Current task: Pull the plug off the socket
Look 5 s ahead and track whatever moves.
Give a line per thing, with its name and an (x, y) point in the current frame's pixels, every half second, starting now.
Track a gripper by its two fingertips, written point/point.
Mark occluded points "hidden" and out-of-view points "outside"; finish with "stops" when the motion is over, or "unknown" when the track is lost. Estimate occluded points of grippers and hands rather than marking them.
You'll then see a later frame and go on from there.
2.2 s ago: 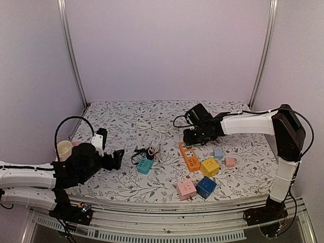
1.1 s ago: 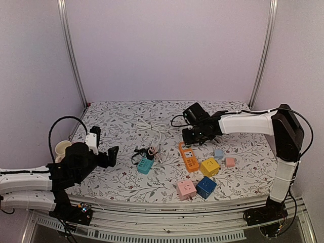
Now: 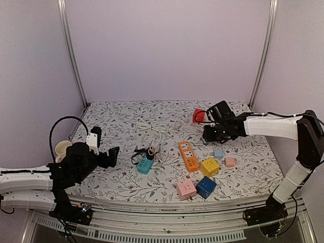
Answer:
green plug adapter: (206, 140) (207, 146) (202, 146) stops
white charger with pink cable: (154, 149) (154, 149) (154, 149) (154, 149) (154, 149) (154, 149) (154, 149) (154, 149) (154, 148) (154, 145) (148, 138)
robot's left gripper: (100, 144)/(119, 148) (100, 144)/(119, 148) (100, 144)/(119, 148) (101, 144)/(119, 149) (117, 137)/(135, 143) (142, 130)/(160, 137) (150, 139)/(163, 145) (153, 142)/(160, 145) (155, 142)/(159, 144) (155, 137)/(160, 139) (153, 129)/(158, 131)
robot's right gripper: (204, 136)/(209, 136) (204, 139)/(208, 140) (202, 140)/(206, 141) (203, 142)/(211, 144) (207, 135)/(221, 138) (210, 134)/(226, 137) (210, 138)/(227, 140) stops

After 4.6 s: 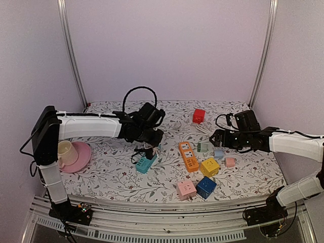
white charger with pink cable: (154, 144) (145, 136) (131, 143) (116, 150) (114, 152) stops
robot's left gripper: (155, 136)/(160, 138) (146, 123)/(152, 125) (111, 132)/(116, 133) (112, 142)/(117, 142) (113, 146)/(120, 146) (108, 144)/(122, 145) (109, 137)/(125, 138) (125, 136)/(141, 139) (140, 142)/(154, 147) (144, 145)/(154, 149) (146, 150)/(153, 153)

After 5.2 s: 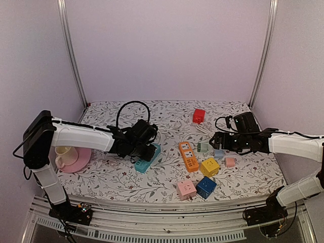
black adapter with cable: (145, 153) (144, 151) (147, 148) (159, 149) (166, 151) (169, 151) (168, 153) (166, 151) (156, 148) (145, 151) (143, 153)
teal power strip: (147, 158) (147, 154) (150, 150) (162, 151) (169, 154) (173, 153) (173, 154) (174, 155) (172, 156) (168, 161) (173, 165)
robot's left gripper: (147, 150)/(152, 152) (147, 146)/(151, 148) (150, 142)/(154, 145) (161, 143)/(165, 145) (167, 146)/(171, 148) (171, 146)/(176, 148) (171, 148)/(175, 150) (167, 144)/(171, 145) (155, 140)/(160, 141) (143, 144)/(148, 145) (141, 147)/(146, 148)
robot's right gripper: (210, 142)/(227, 145) (210, 142)/(227, 145) (210, 142)/(226, 145) (190, 145)/(204, 149) (180, 139)/(191, 146) (175, 143)/(182, 149) (177, 144)/(181, 147) (178, 144)/(181, 147) (173, 146)/(177, 148) (168, 148)/(177, 152) (171, 145)/(187, 149)

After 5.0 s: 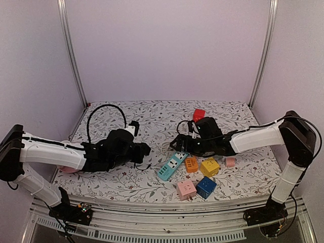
robot's left gripper: (141, 147)/(146, 147) (140, 149)/(145, 149) (139, 151)/(144, 151) (139, 146)/(149, 147) (137, 145)/(152, 146) (130, 140)/(147, 141) (112, 134)/(130, 134) (83, 135)/(101, 130) (71, 132)/(88, 126) (69, 133)/(87, 132) (69, 126)/(86, 125)
robot's right gripper: (170, 145)/(186, 150) (176, 142)/(193, 145) (184, 144)/(202, 147) (194, 140)/(211, 143) (200, 138)/(218, 141) (206, 135)/(224, 139) (227, 128)/(246, 133) (246, 126)/(263, 132) (252, 128)/(269, 133) (248, 125)/(265, 127) (248, 124)/(265, 126)

